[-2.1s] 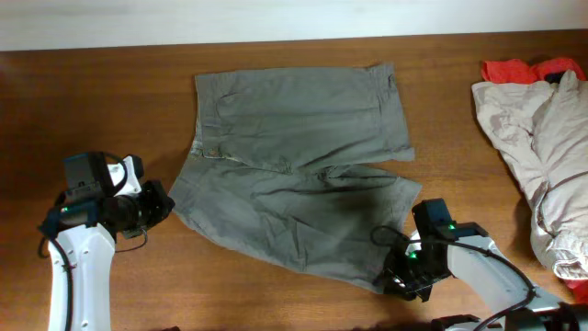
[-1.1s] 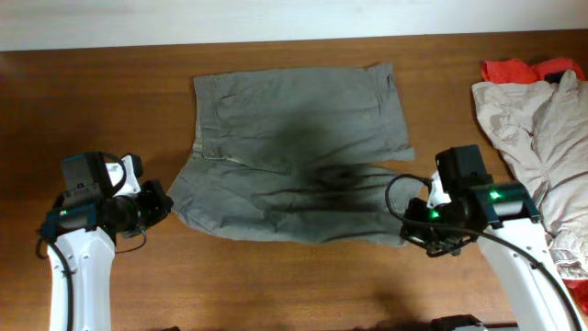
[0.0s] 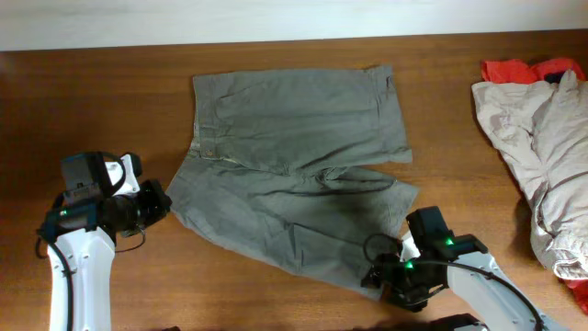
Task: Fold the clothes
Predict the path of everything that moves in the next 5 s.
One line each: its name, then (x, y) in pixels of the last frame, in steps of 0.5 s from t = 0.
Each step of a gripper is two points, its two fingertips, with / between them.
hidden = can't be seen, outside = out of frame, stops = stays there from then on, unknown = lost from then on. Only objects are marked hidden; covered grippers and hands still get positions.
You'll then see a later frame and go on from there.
grey-green shorts: (297, 171) (297, 171) (295, 167) (291, 164) (287, 163) (283, 160) (277, 148) stops
robot's left gripper: (168, 201)/(168, 201) (168, 201)/(168, 201) (167, 201)/(167, 201) (157, 198)/(157, 198) (151, 194)/(151, 194) (148, 165)/(148, 165) (157, 117)/(157, 117) (173, 110)/(173, 110) (154, 103)/(167, 98) (235, 130)/(235, 130) (241, 134)/(241, 134)
robot's right gripper: (363, 285)/(386, 300) (368, 296)/(370, 298) (370, 277)/(370, 278) (401, 254)/(401, 254) (416, 221)/(416, 221) (384, 164)/(384, 164) (395, 108)/(395, 108) (380, 110)/(382, 111) (378, 120)/(396, 125) (348, 135)/(350, 135) (337, 91)/(337, 91)

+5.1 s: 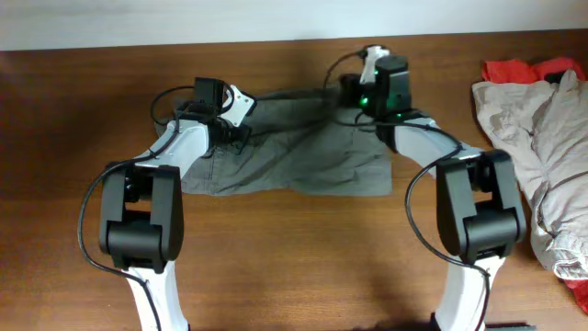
grey-green shorts: (278, 144) (278, 144) (278, 144) (275, 146) (272, 148) (275, 150) (282, 152) (288, 154) (294, 156) stops
robot's left gripper: (241, 134)/(241, 134) (237, 94)/(238, 94) (215, 104)/(223, 107) (177, 118)/(187, 119) (181, 118)/(200, 121) (189, 103)/(213, 109) (214, 159)/(219, 160) (201, 191)/(205, 191) (190, 189)/(195, 188) (160, 144)/(192, 142) (153, 158)/(182, 148)
robot's right gripper: (341, 77)/(342, 77) (341, 107)/(341, 108) (324, 132)/(326, 132) (353, 158)/(353, 158) (407, 176)/(407, 176) (396, 146)/(399, 147) (345, 159)/(347, 159) (366, 186)/(366, 186) (390, 196)/(391, 196) (385, 161)/(425, 165) (374, 166)/(415, 166)

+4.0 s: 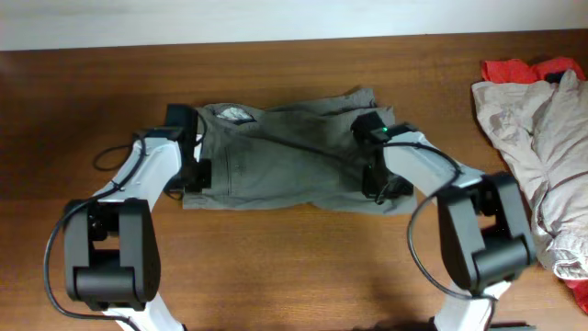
grey-green shorts: (294, 156) (294, 156) (294, 156) (294, 156) (294, 156) (285, 154) (277, 152) (293, 154) (307, 156) (315, 156) (320, 154)
robot's left gripper: (189, 188)/(194, 188) (159, 144)/(192, 142) (155, 159)/(183, 149) (176, 170)/(197, 159) (188, 166)/(207, 157) (203, 168)/(203, 168) (193, 133)/(194, 133) (221, 134)/(223, 135) (256, 153)/(257, 154) (263, 158)/(271, 161) (278, 163)/(292, 165)
robot's right gripper: (391, 196)/(391, 196) (384, 161)/(425, 164) (374, 166)/(414, 166) (375, 173)/(415, 173) stops

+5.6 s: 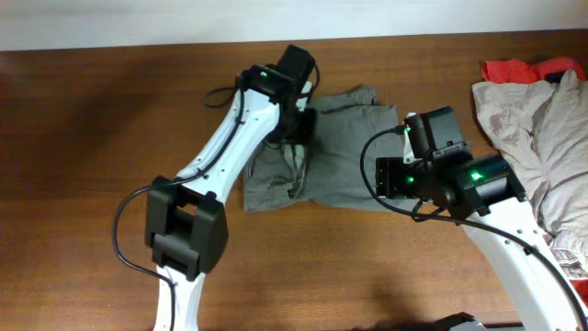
robot's left gripper: (291, 139)/(312, 140) (270, 124)/(272, 124) (263, 119)/(263, 119) (309, 141)/(309, 141) (296, 139)/(305, 141) (278, 158)/(283, 159) (291, 198)/(297, 199) (283, 138)/(295, 140) (271, 140)/(280, 142) (237, 121)/(265, 127) (185, 132)/(205, 128)
robot's right gripper: (377, 176)/(414, 176) (377, 178)/(415, 177) (378, 179)/(415, 178) (378, 180)/(416, 179) (379, 183)/(417, 182) (379, 184)/(417, 183) (379, 184)/(417, 183) (380, 186)/(418, 185) (381, 188)/(418, 187) stops

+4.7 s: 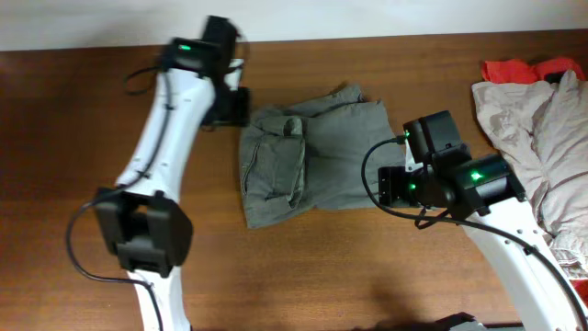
grey-green shorts: (318, 156) (318, 156) (318, 156) (318, 156) (321, 155) (324, 154) (324, 153) (297, 146) (269, 139) (271, 136) (262, 134)
robot's left gripper: (219, 121)/(244, 121) (163, 131)/(182, 125) (177, 133)/(191, 129) (214, 185)/(229, 180) (234, 182)/(262, 172) (252, 183)/(270, 175) (262, 187)/(263, 186) (201, 169)/(203, 168) (222, 140)/(225, 141) (222, 133)/(224, 133) (196, 143)/(198, 142)
robot's right gripper: (381, 189)/(418, 188) (381, 191)/(419, 190) (382, 192)/(420, 191) (382, 195)/(422, 194) (382, 195)/(422, 194) (382, 195)/(422, 194) (382, 196)/(422, 195) (382, 196)/(422, 195) (382, 196)/(422, 195) (375, 178)/(404, 177) (355, 164)/(376, 163)

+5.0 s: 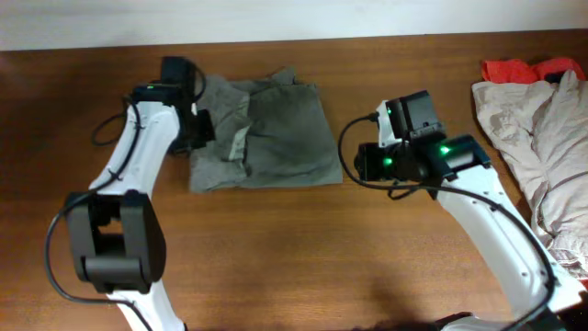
grey-green shorts: (262, 134) (257, 134) (257, 137) (251, 150) (267, 162) (300, 172) (308, 177) (316, 182) (321, 186) (329, 193) (328, 198)
robot's left gripper: (196, 143)/(198, 142) (188, 147)/(190, 146) (188, 147)/(190, 146) (185, 129)/(187, 128) (215, 126)/(218, 126) (259, 137)/(262, 138) (279, 154)/(281, 155) (303, 178)/(304, 179) (316, 195)/(317, 196) (325, 200)/(335, 218) (324, 175)/(339, 194)
robot's right gripper: (355, 164)/(376, 163) (332, 136)/(332, 136) (322, 159)/(322, 159) (297, 216)/(297, 216) (326, 178)/(328, 178) (371, 168)/(374, 168) (446, 181)/(449, 181) (446, 183)/(450, 183) (444, 183)/(451, 184) (441, 186)/(454, 187) (447, 183)/(466, 186)

